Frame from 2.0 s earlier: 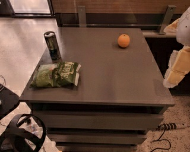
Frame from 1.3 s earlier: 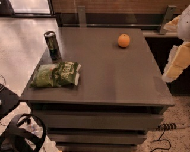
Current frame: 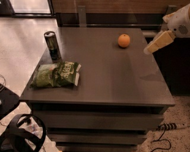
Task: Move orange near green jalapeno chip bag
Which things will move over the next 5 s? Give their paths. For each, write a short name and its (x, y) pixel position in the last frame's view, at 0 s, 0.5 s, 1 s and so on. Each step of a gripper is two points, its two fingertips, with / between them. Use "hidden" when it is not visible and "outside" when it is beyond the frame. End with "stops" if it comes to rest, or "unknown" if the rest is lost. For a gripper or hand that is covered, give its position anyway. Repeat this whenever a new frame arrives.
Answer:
robot gripper: (146, 51)/(164, 18) (141, 50)/(159, 20) (137, 49)/(155, 22) (132, 48)/(150, 24) (128, 47)/(145, 26) (124, 48)/(141, 29) (120, 48)/(136, 30) (117, 47)/(131, 31) (114, 47)/(126, 34) (115, 45)/(122, 36) (115, 45)/(120, 37)

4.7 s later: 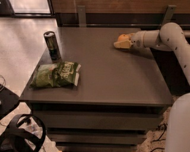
orange: (123, 41) (123, 41) (123, 41) (122, 41) (122, 41) (122, 41) (122, 41) (122, 41) (122, 41) (124, 36) (126, 32)
robot gripper: (115, 45)/(121, 37) (115, 44)/(120, 37) (115, 44)/(120, 37) (115, 44)/(119, 37) (115, 43)/(119, 37) (115, 43)/(119, 37) (115, 43)/(119, 37) (115, 43)/(119, 37) (115, 43)/(119, 37) (116, 39)/(121, 32) (117, 35)/(123, 27)

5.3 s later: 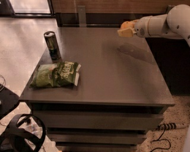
orange: (127, 28) (127, 32) (126, 36) (123, 42) (117, 47) (113, 50) (112, 54) (109, 59) (105, 63) (99, 68) (95, 70)
robot gripper: (118, 32)/(124, 24) (118, 36)/(124, 28) (117, 40)/(123, 31) (114, 46)/(120, 37) (108, 51)/(114, 42) (104, 54)/(110, 45) (102, 58)/(108, 49) (99, 63)/(105, 53) (96, 67)/(102, 58) (89, 72)/(95, 62) (86, 74)/(92, 64)

